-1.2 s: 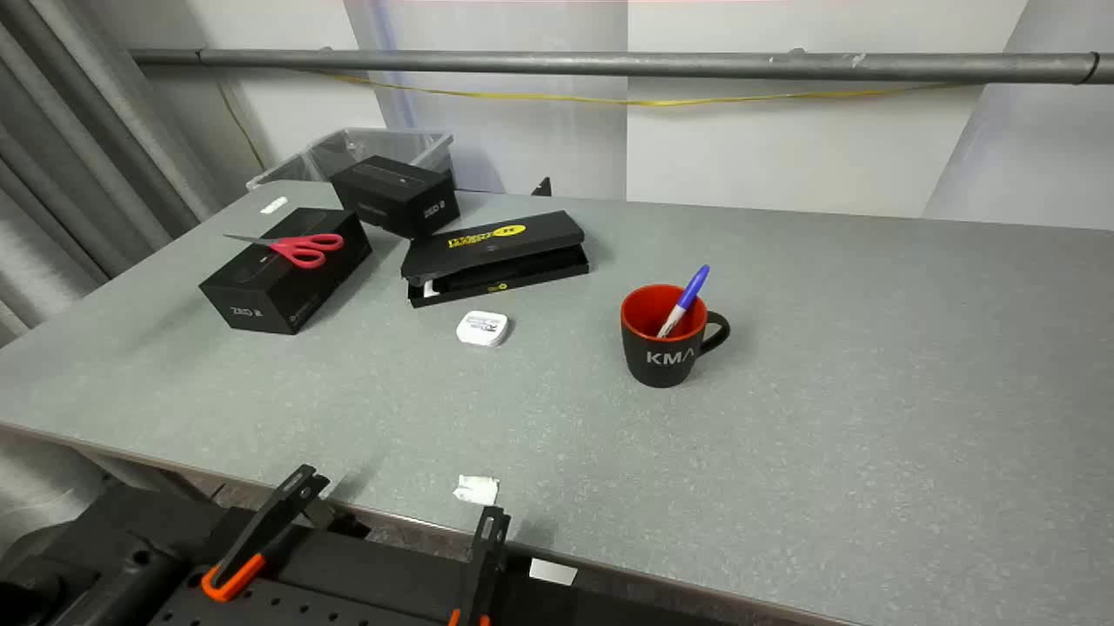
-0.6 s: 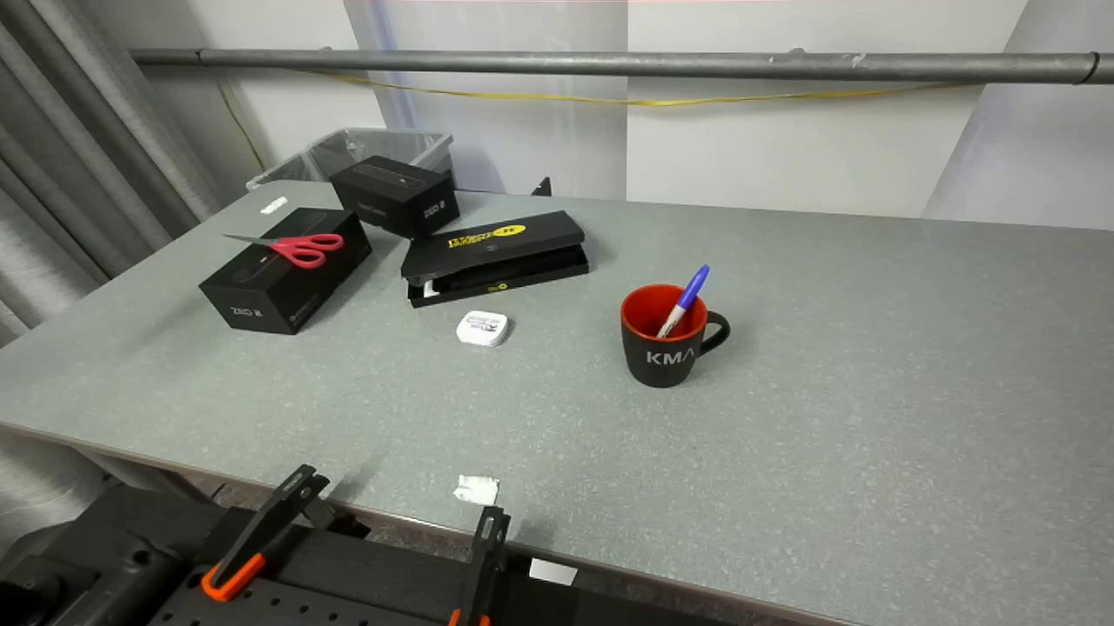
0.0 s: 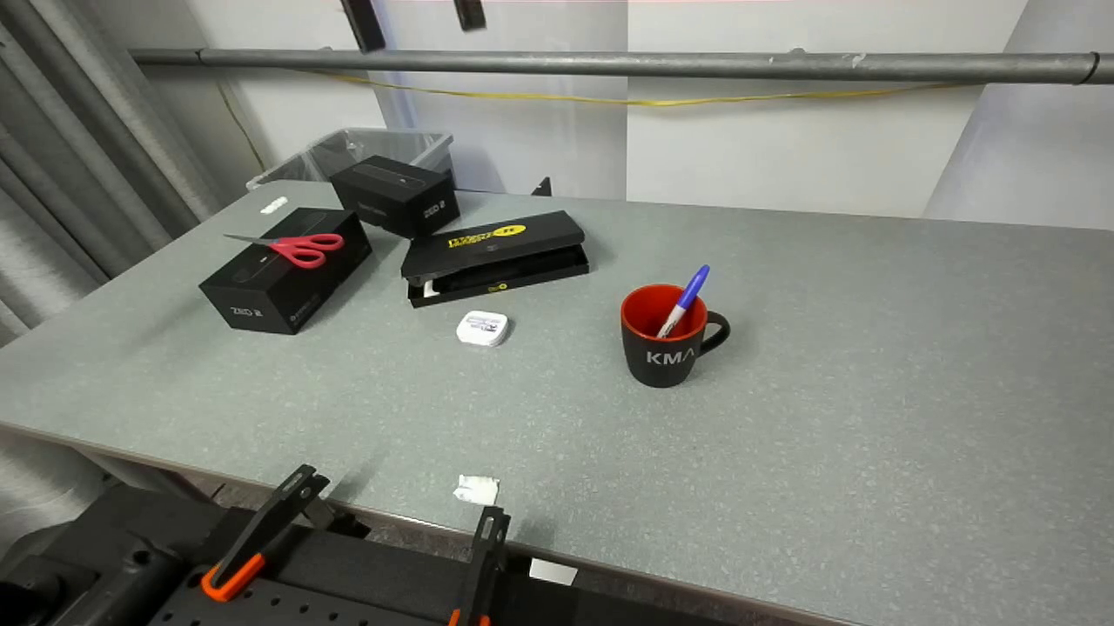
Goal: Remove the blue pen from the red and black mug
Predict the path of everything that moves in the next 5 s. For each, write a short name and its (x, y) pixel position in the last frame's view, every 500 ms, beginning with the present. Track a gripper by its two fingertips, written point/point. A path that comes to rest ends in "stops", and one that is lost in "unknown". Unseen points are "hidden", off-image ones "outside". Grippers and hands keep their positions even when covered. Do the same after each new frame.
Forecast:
blue and white pen: (674, 317) (674, 317) (674, 317) (674, 317) (674, 317) (674, 317) (674, 317) (679, 310) (696, 260) (637, 249) (525, 276)
gripper: (479, 30)/(386, 52) (577, 172)/(491, 168) (577, 171)/(492, 167) (651, 238)/(574, 223) (720, 277)/(649, 255) (732, 288)/(671, 264) (721, 295)/(689, 281) (717, 279)/(711, 276) (739, 233)/(736, 231) (718, 144)/(714, 143) (552, 192)/(549, 191)

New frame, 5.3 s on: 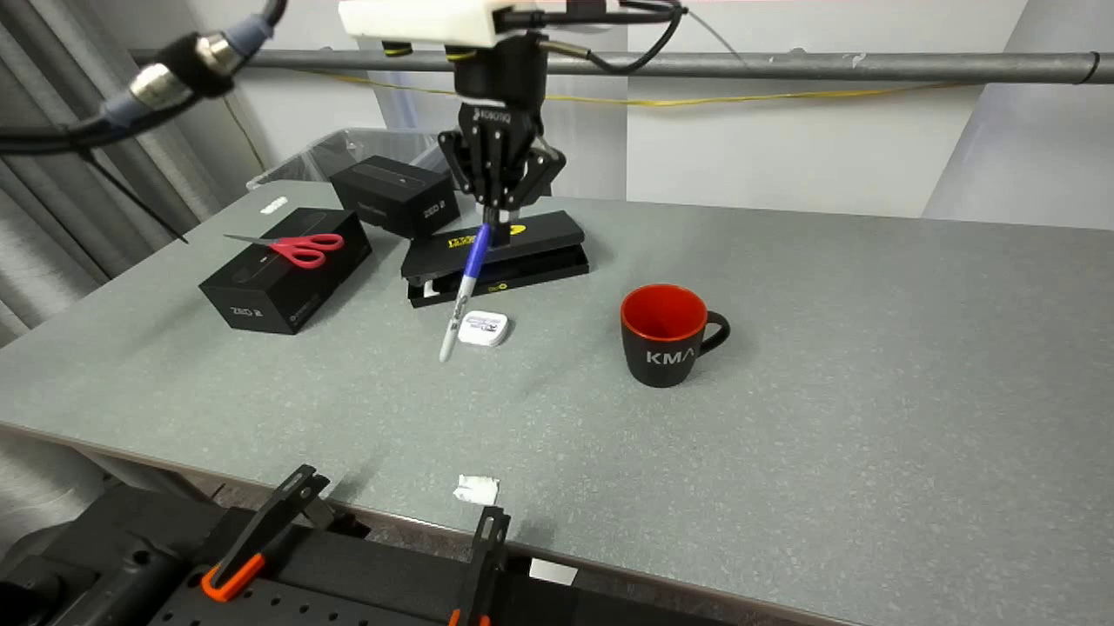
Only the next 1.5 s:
blue and white pen: (465, 290) (496, 341) (544, 350) (574, 370)
gripper: (501, 247)/(498, 247) (529, 299)/(526, 299) (571, 303)/(568, 302) (596, 291)/(563, 283)

